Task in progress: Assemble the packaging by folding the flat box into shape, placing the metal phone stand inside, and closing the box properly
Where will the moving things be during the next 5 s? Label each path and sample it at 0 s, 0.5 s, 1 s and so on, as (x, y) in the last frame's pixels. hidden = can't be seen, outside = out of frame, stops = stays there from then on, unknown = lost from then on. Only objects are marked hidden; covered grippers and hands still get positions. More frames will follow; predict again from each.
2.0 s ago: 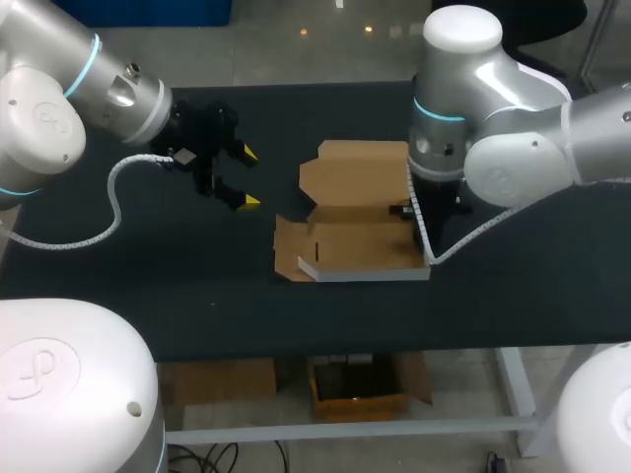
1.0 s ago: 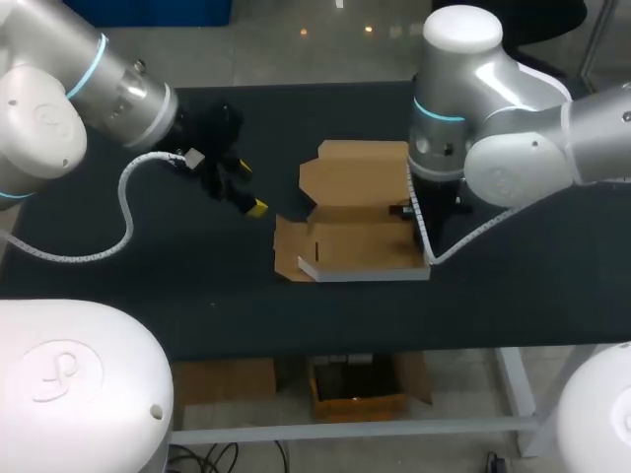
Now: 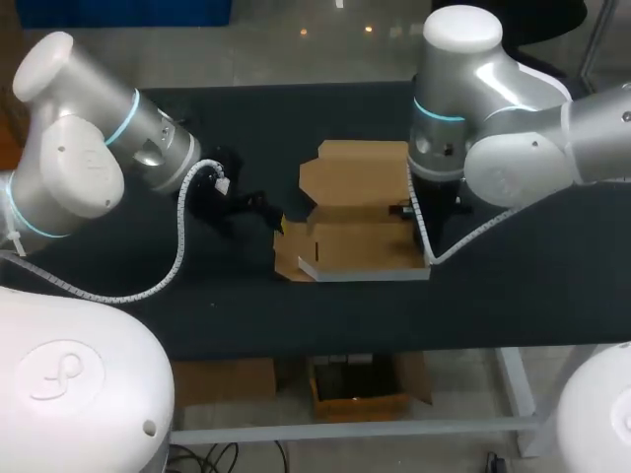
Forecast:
robot's left gripper: (260, 228) (274, 244) (280, 245) (289, 232) (304, 228) (296, 222) (262, 220) (259, 230) (278, 237) (295, 233) (307, 232)

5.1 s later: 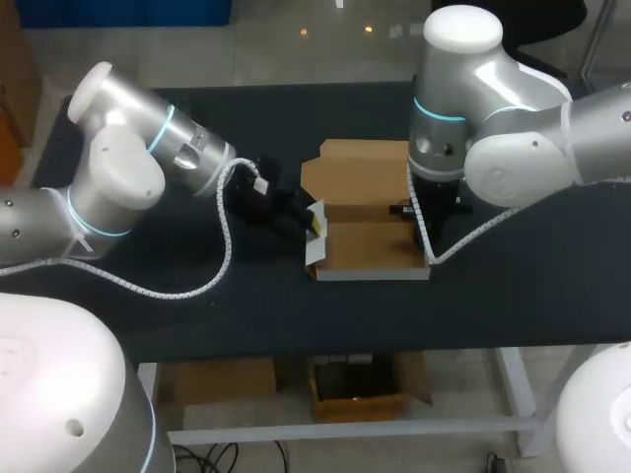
cardboard mailer box: (370, 211) (370, 211) (371, 211) (370, 211) (369, 210) (369, 210) (369, 210) (369, 210) (365, 208) (361, 208) (357, 208)
robot's right gripper: (429, 244) (429, 244) (429, 244) (429, 244) (429, 244) (428, 244) (428, 244) (428, 244) (426, 240) (433, 232) (460, 223)

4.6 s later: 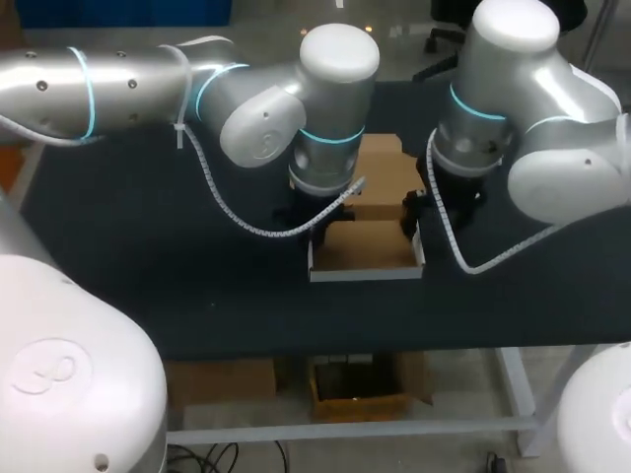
cardboard mailer box: (361, 208) (356, 209) (352, 210) (348, 212) (343, 212) (340, 210) (344, 209) (347, 211) (350, 216) stops
robot's left gripper: (307, 242) (301, 242) (297, 241) (291, 242) (286, 243) (286, 242) (288, 241) (291, 243) (293, 246) (291, 240) (275, 225)
robot's right gripper: (438, 229) (466, 222) (478, 224) (485, 228) (515, 233) (522, 232) stops

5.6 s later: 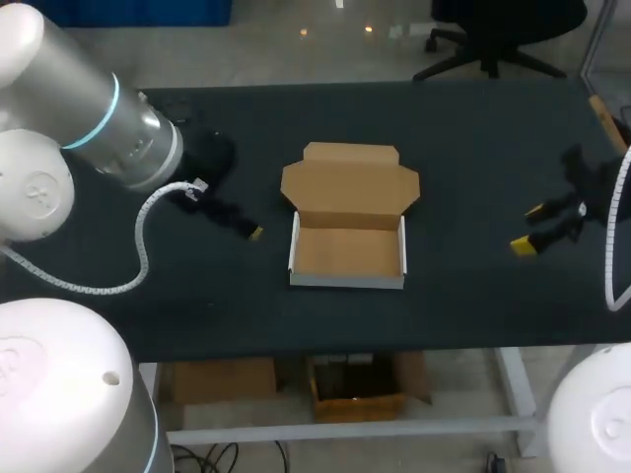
robot's left gripper: (235, 215) (202, 218) (178, 214) (174, 193) (174, 190) (175, 186) (182, 181) (182, 178) (180, 174) (179, 166) (179, 162)
robot's right gripper: (528, 230) (543, 228) (554, 218) (566, 197) (564, 190) stops

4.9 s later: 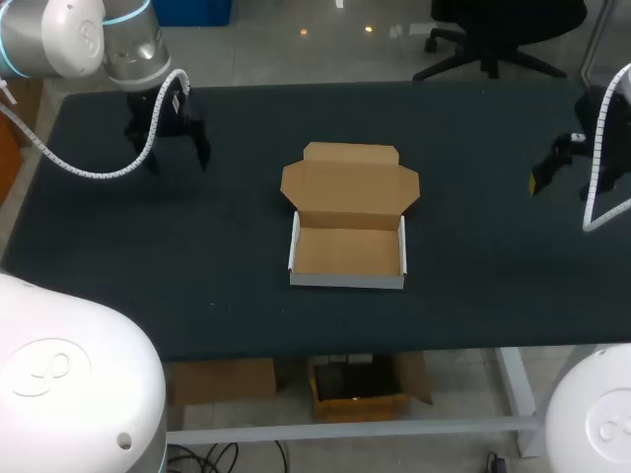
robot's left gripper: (179, 163) (179, 162) (177, 164) (183, 157) (186, 153) (183, 141) (180, 135) (179, 132) (178, 129) stops

